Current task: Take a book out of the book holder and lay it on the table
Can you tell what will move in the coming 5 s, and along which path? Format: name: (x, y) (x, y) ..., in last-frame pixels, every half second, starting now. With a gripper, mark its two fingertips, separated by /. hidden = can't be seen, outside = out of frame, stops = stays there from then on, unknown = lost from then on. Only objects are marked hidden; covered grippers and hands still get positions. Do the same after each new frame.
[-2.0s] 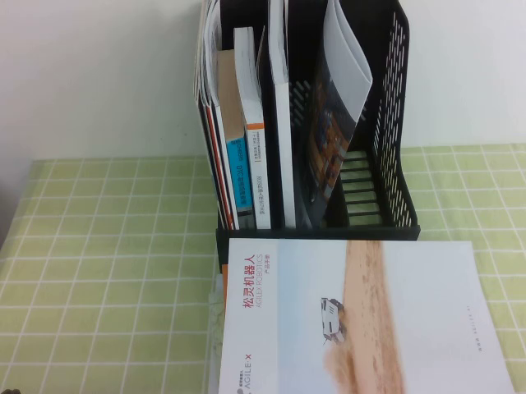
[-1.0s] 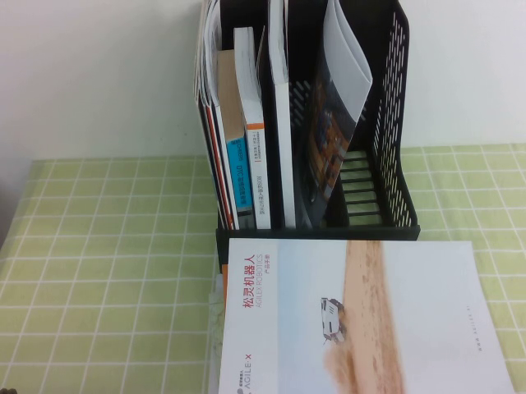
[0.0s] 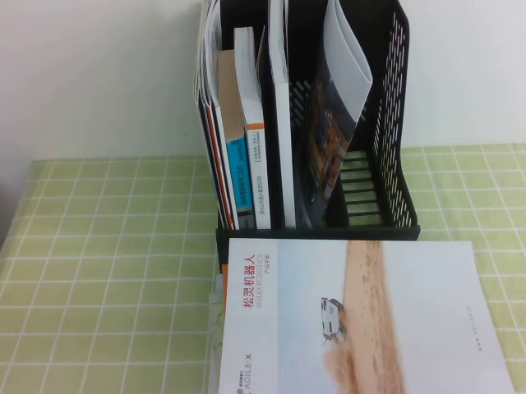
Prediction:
thin booklet with robot photo cover: (334, 113) (334, 113) (334, 113) (334, 113) (334, 113) (334, 113) (330, 113) (327, 112) (326, 109) (335, 95) (383, 12)
robot's left gripper: outside outside outside outside (190, 158)/(190, 158) (331, 15)/(331, 15) (322, 76)/(322, 76) (297, 78)/(297, 78) (297, 76)/(297, 76) (299, 52)/(299, 52) outside
robot's right gripper: outside outside outside outside outside (473, 223)/(477, 222) (424, 128)/(448, 119) (322, 124)/(350, 108) (305, 126)/(322, 118) (335, 66)/(336, 66) outside

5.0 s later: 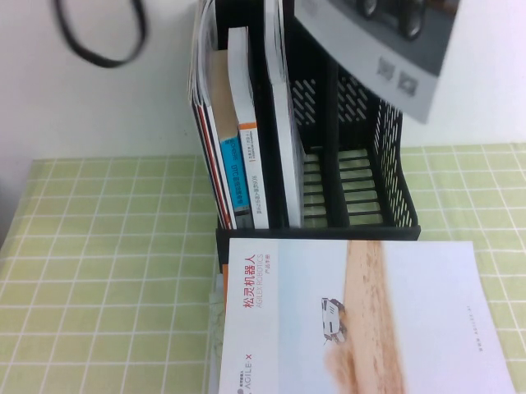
thin booklet with robot photo cover: (383, 12) (345, 127) (397, 189) (389, 247) (366, 304) (355, 324) stops
robot's left gripper: outside outside (74, 229)/(74, 229) (85, 248)/(85, 248) (86, 250)/(86, 250) (88, 251)/(88, 251) (99, 262)/(99, 262) (75, 387)/(75, 387) outside (55, 383)/(56, 383) (42, 378)/(42, 379)
robot's right gripper: outside (402, 83)/(402, 80) (440, 181)/(440, 178) (307, 281)/(307, 279) (295, 356)/(295, 354) (305, 378)/(301, 336) outside/(277, 392) outside outside outside outside

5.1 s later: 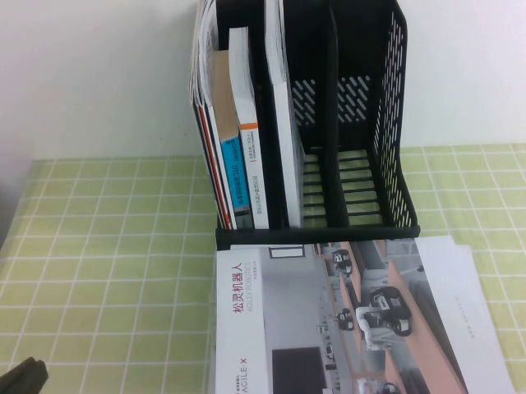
robot's left gripper: (34, 378)/(34, 378) outside outside stops

